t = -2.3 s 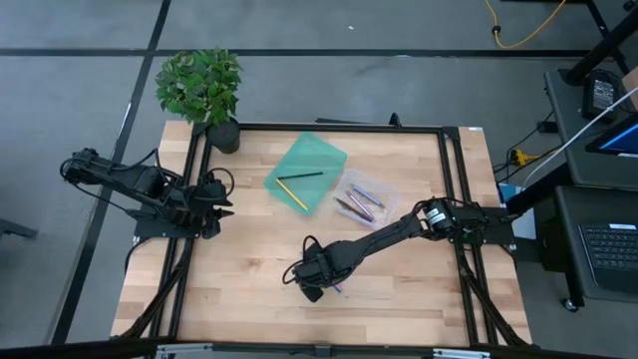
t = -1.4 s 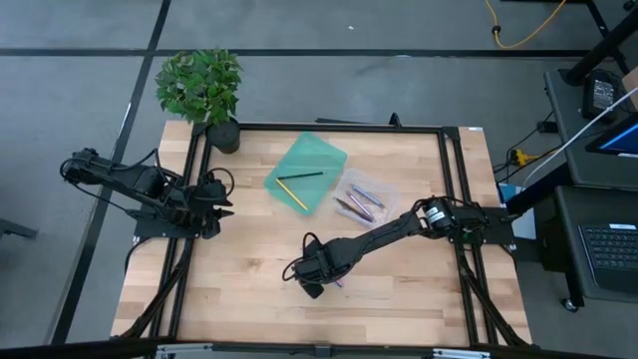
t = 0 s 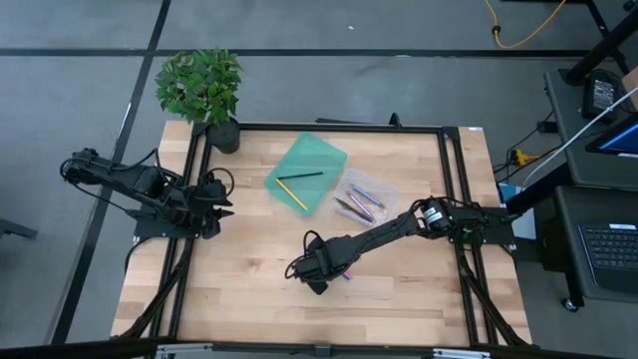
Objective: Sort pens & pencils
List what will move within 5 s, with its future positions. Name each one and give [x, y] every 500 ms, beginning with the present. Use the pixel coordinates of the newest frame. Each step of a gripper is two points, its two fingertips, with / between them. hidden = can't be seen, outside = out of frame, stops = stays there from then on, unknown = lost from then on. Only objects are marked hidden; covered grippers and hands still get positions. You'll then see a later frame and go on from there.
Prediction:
robot's right gripper: [330, 270]/[334, 265] [331, 280]/[336, 275] [336, 288]/[341, 284] [346, 298]/[351, 293] [355, 301]/[360, 297] [353, 297]/[357, 293] [349, 294]/[353, 289] [347, 290]/[351, 286] [347, 287]/[348, 286] [345, 280]/[345, 280] [345, 279]/[345, 279]

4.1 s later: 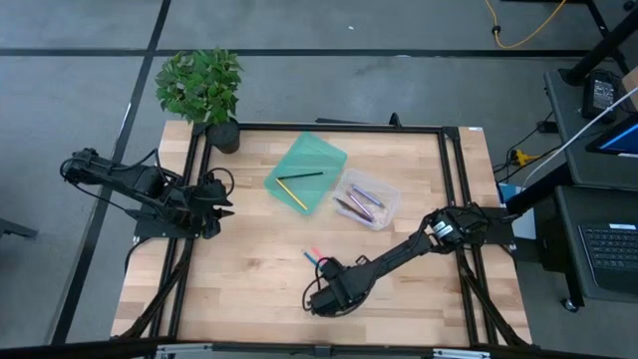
robot's right gripper: [346, 283]/[346, 283] [345, 280]/[345, 280] [345, 279]/[345, 279] [343, 274]/[343, 274] [342, 274]/[342, 274] [336, 267]/[340, 263] [327, 259]/[334, 251] [331, 264]/[339, 257] [332, 264]/[334, 262] [330, 262]/[331, 261] [320, 257]/[320, 257]

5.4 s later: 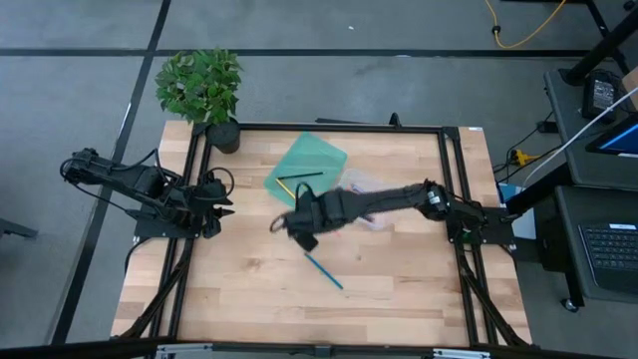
robot's left gripper: [232, 205]/[233, 212] [232, 204]/[233, 211] [232, 202]/[234, 210] [232, 202]/[234, 210] [237, 206]/[238, 213] [261, 231]/[261, 239] [274, 253]/[272, 261] [295, 262]/[292, 270] [307, 267]/[303, 274] [311, 263]/[307, 269] [314, 266]/[310, 272]
robot's right gripper: [319, 221]/[319, 220] [310, 171]/[310, 171] [309, 161]/[309, 161] [300, 203]/[301, 200] [338, 267]/[342, 259] [341, 282]/[346, 271] [328, 272]/[333, 263] [324, 229]/[332, 220] [355, 172]/[367, 163] [357, 151]/[368, 142] [356, 146]/[368, 138]

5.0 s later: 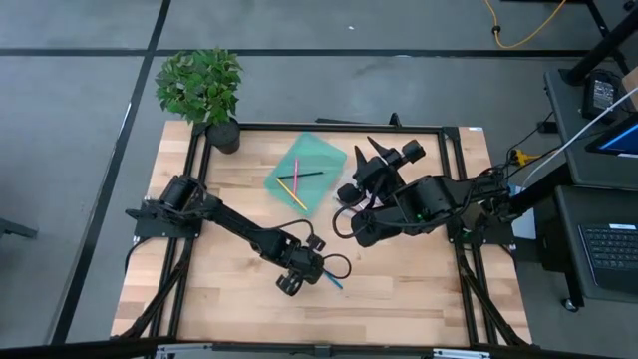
robot's left gripper: [314, 266]/[310, 272] [321, 264]/[317, 270] [321, 263]/[317, 269] [322, 267]/[317, 273] [319, 268]/[316, 273] [314, 272]/[314, 273] [304, 271]/[304, 272] [295, 270]/[294, 271] [293, 269]/[292, 270] [285, 262]/[285, 262] [286, 261]/[286, 261]

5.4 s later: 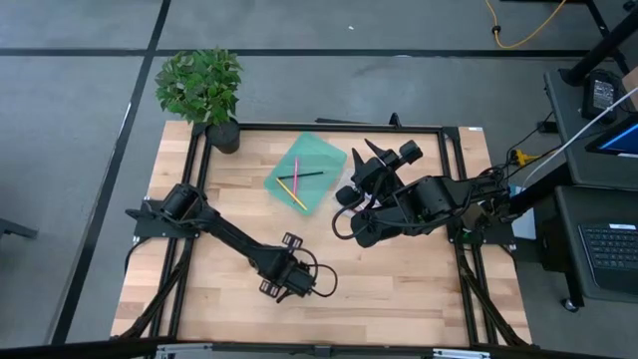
blue pencil: hidden hidden hidden hidden [303, 167] [302, 170] [303, 176] [304, 181] stops
robot's left gripper: [286, 262]/[286, 262] [285, 257]/[285, 257] [280, 234]/[280, 234] [286, 187]/[286, 187] [298, 165]/[298, 165] [298, 172]/[298, 172] [298, 172]/[299, 172] [298, 170]/[299, 175] [296, 159]/[297, 165] [259, 151]/[261, 158] [217, 140]/[220, 147]
robot's right gripper: [353, 149]/[365, 140] [354, 149]/[365, 140] [354, 149]/[365, 140] [351, 155]/[361, 146] [352, 155]/[362, 145] [352, 155]/[362, 145] [351, 157]/[361, 147] [351, 158]/[360, 148] [355, 150]/[365, 140] [391, 144]/[403, 134] [433, 136]/[442, 126]

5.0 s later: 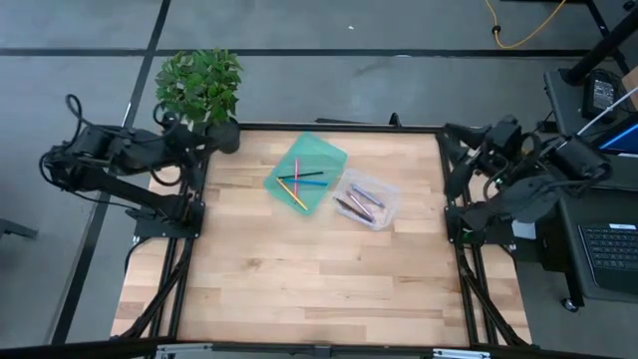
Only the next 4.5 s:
robot's left gripper: [217, 140]/[220, 147] [197, 134]/[201, 140] [193, 140]/[197, 145] [197, 144]/[201, 149] [201, 149]/[205, 155] [207, 158]/[210, 163] [218, 164]/[220, 170] [239, 177]/[241, 182] [239, 177]/[240, 183] [227, 170]/[228, 176]
robot's right gripper: [433, 136]/[442, 126] [457, 130]/[464, 124] [466, 133]/[472, 129] [474, 132]/[482, 128] [485, 135]/[493, 132] [487, 146]/[494, 143] [489, 150]/[496, 148] [483, 151]/[489, 149] [475, 146]/[481, 143] [477, 141]/[482, 137]

